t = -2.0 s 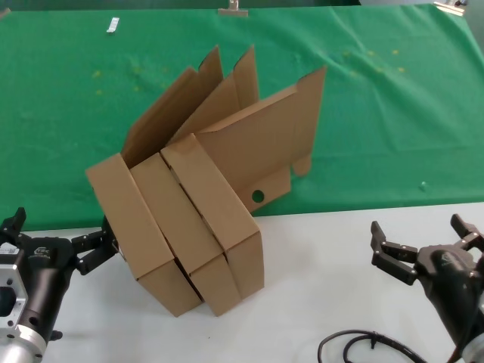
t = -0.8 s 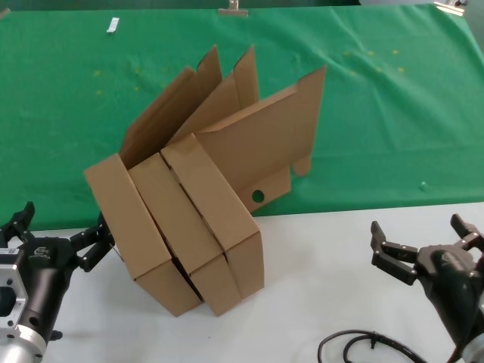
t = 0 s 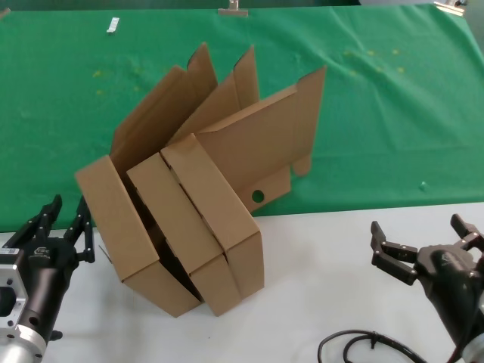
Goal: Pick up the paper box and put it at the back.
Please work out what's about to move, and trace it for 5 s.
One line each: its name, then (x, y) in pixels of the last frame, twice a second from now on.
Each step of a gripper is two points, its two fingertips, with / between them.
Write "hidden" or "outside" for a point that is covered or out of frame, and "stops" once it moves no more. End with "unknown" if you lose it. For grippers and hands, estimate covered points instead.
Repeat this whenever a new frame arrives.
left gripper: (58, 196)/(84, 197) (69, 196)/(73, 196) (66, 196)/(76, 196) (52, 196)/(88, 198) (33, 201)/(101, 205) (27, 205)/(105, 209) (21, 209)/(109, 213) stops
right gripper: (374, 223)/(455, 216) (374, 223)/(455, 216) (384, 210)/(466, 197) (426, 256)/(482, 208) (382, 340)/(390, 247) (354, 325)/(356, 236) (326, 310)/(322, 225) (287, 325)/(280, 241) (268, 327)/(261, 262) (257, 309)/(255, 271) (251, 290)/(252, 259)

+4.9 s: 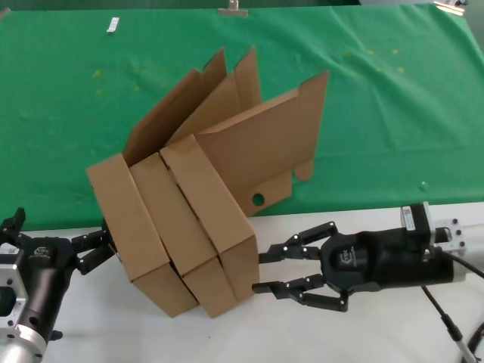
brown cardboard box with open lid: (237, 183) (237, 183) (244, 185) (271, 182) (329, 161) (386, 128) (442, 95) (459, 85) (450, 91) (441, 96) (437, 98)
right gripper: (253, 288)/(253, 259) (245, 296)/(247, 258) (248, 286)/(251, 267) (260, 270)/(263, 265) (299, 240)/(301, 236) (359, 199)/(361, 195) (419, 158)/(421, 153) (445, 144)/(447, 139) (450, 147)/(451, 143) (454, 151)/(455, 147) (437, 153)/(451, 141)

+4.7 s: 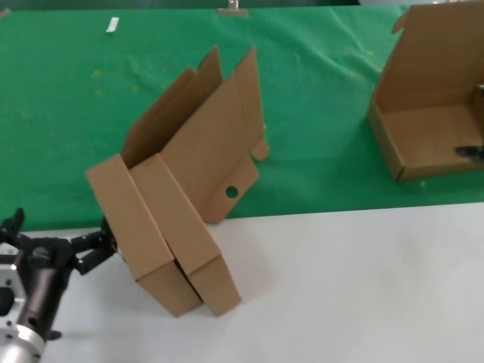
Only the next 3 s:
right gripper: (456, 153)/(456, 149) (424, 154)/(447, 136) (393, 154)/(438, 123) (368, 159)/(432, 118) (368, 179)/(437, 147) (369, 199)/(442, 176) (369, 215)/(445, 199)

